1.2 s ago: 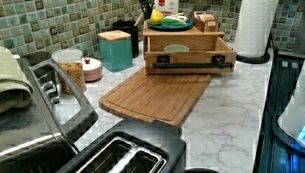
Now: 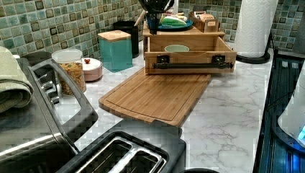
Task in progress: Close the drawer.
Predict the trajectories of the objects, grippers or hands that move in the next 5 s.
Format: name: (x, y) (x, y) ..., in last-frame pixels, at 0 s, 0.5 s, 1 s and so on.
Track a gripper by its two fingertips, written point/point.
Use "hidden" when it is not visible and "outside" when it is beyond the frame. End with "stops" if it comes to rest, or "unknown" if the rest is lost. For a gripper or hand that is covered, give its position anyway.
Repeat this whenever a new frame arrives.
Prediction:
black robot gripper: (152, 34)/(155, 34) (152, 44)/(155, 44) (158, 57)/(162, 57) (170, 69)/(173, 69) (183, 79)/(186, 79) (188, 80)/(191, 81) (188, 76)/(191, 76) (200, 83)/(203, 83) (201, 78)/(204, 78) (197, 73)/(200, 73) (191, 69)/(194, 69)

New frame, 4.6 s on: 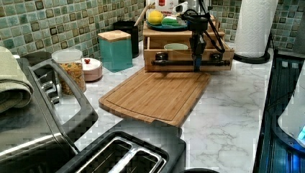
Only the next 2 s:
wooden drawer with black handle: (187, 53) (185, 50) (183, 45) stops
black robot gripper: (195, 72)/(198, 72) (190, 68)/(193, 68) (183, 60)/(186, 60) (181, 57)/(184, 57) (180, 55)/(183, 55)

